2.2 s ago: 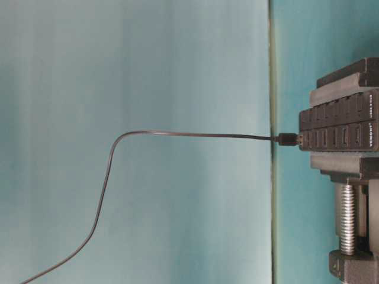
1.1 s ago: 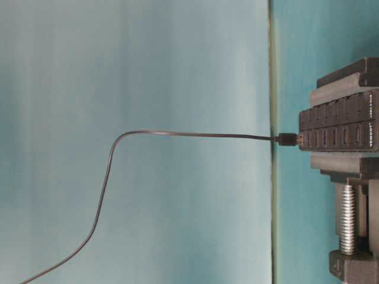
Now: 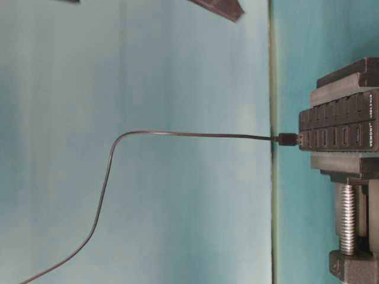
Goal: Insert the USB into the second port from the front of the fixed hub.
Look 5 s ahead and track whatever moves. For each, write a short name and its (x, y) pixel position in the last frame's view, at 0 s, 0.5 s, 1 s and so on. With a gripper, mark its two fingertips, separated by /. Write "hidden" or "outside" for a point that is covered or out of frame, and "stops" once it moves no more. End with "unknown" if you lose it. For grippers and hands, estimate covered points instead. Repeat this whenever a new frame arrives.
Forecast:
right gripper: (239, 17)/(240, 16) (251, 55)/(253, 54) (260, 90)/(262, 89) (268, 119)/(270, 117) (272, 124)/(273, 122) (273, 130)/(275, 127) (280, 136)/(280, 132) (288, 144)/(287, 138) (288, 145)/(288, 141) (284, 146)/(285, 143) (282, 147)/(283, 144)

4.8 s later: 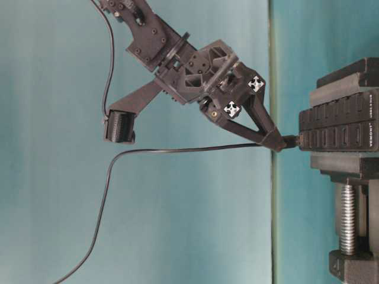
black USB plug with cable: (289, 141) (289, 141) (259, 140) (245, 139) (235, 139) (236, 142) (251, 144) (283, 141) (302, 139) (317, 138) (325, 136)
right gripper: (282, 147)/(283, 144) (282, 147)/(284, 144) (249, 145)/(251, 142) (235, 144)/(237, 141) (224, 143)/(226, 140) (224, 148)/(226, 145) (239, 150)/(241, 147) (271, 147)/(272, 144) (290, 146)/(291, 143) (305, 145)/(305, 142) (314, 143)/(315, 140)

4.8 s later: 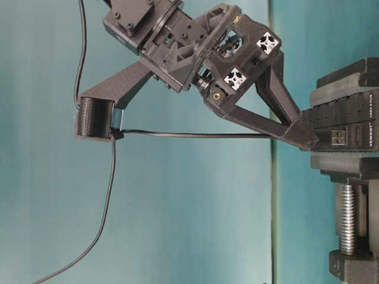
black USB plug with cable: (325, 137) (325, 135) (326, 133) (326, 131) (325, 136) (326, 134) (327, 130) (327, 130) (329, 133) (331, 136) (332, 137)
right gripper: (313, 145)/(314, 141) (315, 141)/(315, 137) (316, 136)/(317, 134) (318, 132)/(319, 130) (317, 139)/(317, 136) (319, 135)/(319, 133) (320, 131)/(320, 129) (322, 130)/(322, 128) (326, 136)/(326, 133) (330, 141)/(330, 138) (333, 143)/(333, 139)

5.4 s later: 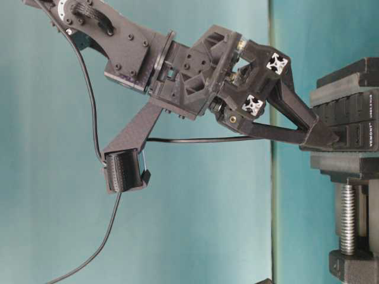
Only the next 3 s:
right gripper: (335, 143)/(335, 139) (351, 131)/(346, 128) (354, 129)/(343, 125) (312, 111)/(312, 107) (259, 88)/(272, 84) (248, 73)/(260, 67) (229, 65)/(238, 56)

